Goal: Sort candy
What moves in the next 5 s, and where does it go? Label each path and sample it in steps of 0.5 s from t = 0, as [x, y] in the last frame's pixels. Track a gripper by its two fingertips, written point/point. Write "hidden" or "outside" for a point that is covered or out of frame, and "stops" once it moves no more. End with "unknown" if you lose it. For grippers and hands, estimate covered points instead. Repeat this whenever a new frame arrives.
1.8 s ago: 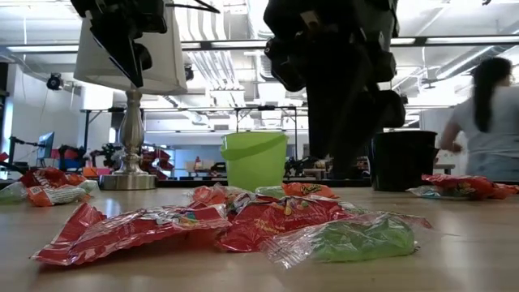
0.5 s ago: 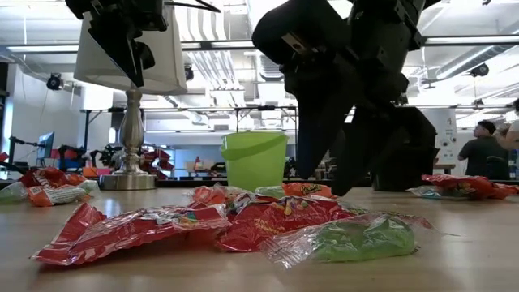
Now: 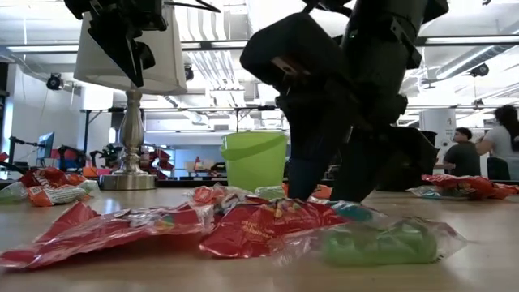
blue candy in clear wrapper: [354, 213] [354, 208] [305, 133] hidden hidden hidden hidden hidden hidden hidden [125, 2]
robot's left gripper: [140, 86]/[134, 78] [140, 85]/[134, 78] [136, 77]/[129, 69] [120, 35]/[109, 13] outside outside outside outside outside outside outside
robot's right gripper: [293, 197]/[327, 214] [327, 214]/[337, 218] [280, 130]/[281, 131] [204, 35]/[205, 36] outside outside outside outside outside outside outside

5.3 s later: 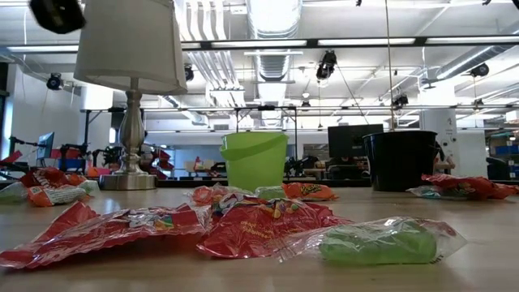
red Skittles packet: [459, 186] [459, 186] [459, 186] [459, 186] [459, 186] [459, 186] [459, 186] [463, 187] [471, 188] [475, 188] [461, 183]
robot's left gripper: outside outside outside [36, 25]/outside [111, 40]/[102, 30] [129, 8]/[127, 3] [125, 7]/[128, 5] [119, 6]/[122, 3] stops
robot's right gripper: outside outside/[243, 4] [252, 11]/[263, 17] [313, 40]/[321, 43] [360, 86]/[372, 84] [399, 118]/[411, 112] [415, 151]/[431, 144] [429, 167]/[446, 160] [453, 187]/[470, 179] [477, 198]/[484, 193] [466, 181]/[466, 181]

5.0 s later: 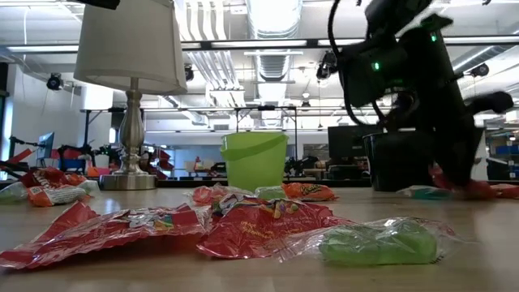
red Skittles packet: [461, 183] [434, 145] [410, 131] [377, 103] [362, 77] [352, 63] [322, 68] [280, 81] [259, 92] hidden hidden
robot's left gripper: [119, 6]/[121, 3] [119, 6]/[122, 2] [112, 2]/outside [108, 0]/outside [94, 2]/outside [81, 14]/[87, 8] [82, 20]/[87, 15] [88, 20]/[92, 15] [90, 20]/[94, 14] [90, 21]/[95, 13] [102, 18]/[105, 10]
robot's right gripper: [466, 181]/[466, 181] [438, 139]/[438, 139] [411, 123]/[411, 123] [374, 99]/[374, 99] [362, 68]/[362, 68] [361, 55]/[361, 55] [326, 63]/[326, 63] [286, 79]/[286, 79] [263, 91]/[263, 92] [258, 97]/[260, 100] [256, 68]/[258, 73]

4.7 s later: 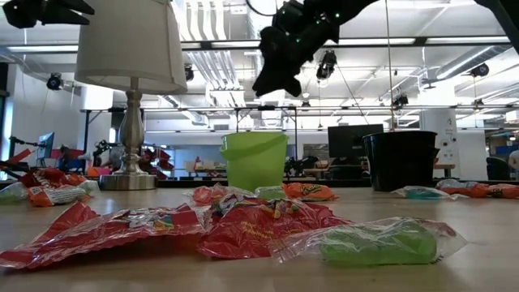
pale green wrapped candy: [88, 187] [88, 187] [88, 187] [88, 187] [88, 187] [88, 187] [88, 187] [88, 187] [88, 187] [91, 187] [98, 187]
robot's left gripper: [93, 20]/[97, 12] [105, 18]/[107, 10] [102, 27]/[98, 18] [80, 53]/[73, 46] [59, 71]/[45, 59] [61, 111]/[43, 108] [60, 131]/[48, 131] [82, 142]/[71, 143] [72, 169]/[60, 174] [65, 178]/[52, 185] [74, 166]/[63, 173]
robot's right gripper: [256, 89]/[259, 93] [258, 58]/[260, 63] [259, 43]/[261, 50] [257, 33]/[259, 42] [257, 35]/[260, 45] [258, 28]/[261, 38] [257, 26]/[260, 37] [262, 29]/[264, 39] [298, 39]/[296, 52] [312, 37]/[308, 50] [313, 37]/[309, 50]

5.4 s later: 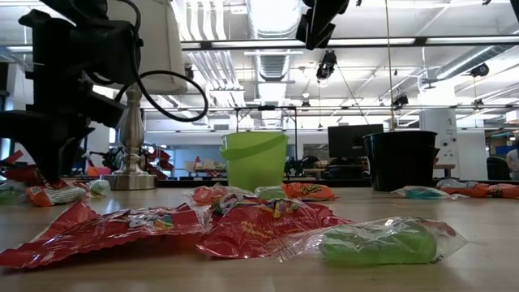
red Skittles packet: [34, 178] [41, 177] [58, 170] [84, 156] [146, 120] [204, 104] [234, 84] [244, 98] [255, 106] hidden hidden
robot's left gripper: [67, 174]/[55, 182] [67, 179]/[61, 184] [63, 181]/[63, 181] [98, 158]/[98, 158] [164, 115]/[164, 115] [212, 102]/[212, 102] [238, 79]/[238, 79] [249, 91]/[249, 91] [260, 101]/[260, 101] [258, 104]/[260, 103] [253, 95]/[255, 93]
robot's right gripper: [315, 34]/[310, 47] [321, 26]/[316, 39] [324, 20]/[319, 34] [333, 23]/[327, 37] [347, 11]/[341, 25] [358, 2]/[354, 14] [357, 24]/[360, 26] [366, 65]/[372, 63] [368, 76]/[374, 74] [369, 73]/[375, 72] [381, 61]/[385, 66]

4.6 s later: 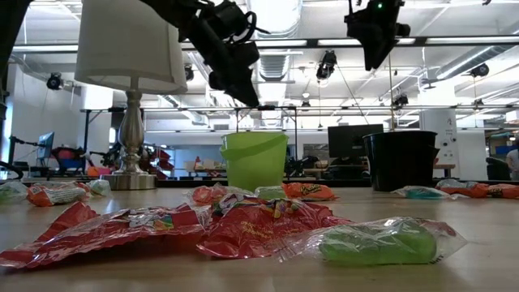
robot's left gripper: [256, 105]/[258, 104] [250, 93]/[253, 91] [233, 81]/[234, 77] [200, 37]/[199, 31] [182, 7]/outside [166, 14]/[163, 7] [162, 5]/outside outside outside [162, 1]/outside [160, 4]/outside
robot's right gripper: [371, 71]/[377, 70] [390, 58]/[394, 64] [436, 64]/[440, 72] [449, 79]/[455, 87] [415, 91]/[421, 100] [429, 87]/[445, 101] [459, 86]/[484, 102] [493, 121]/outside outside outside outside

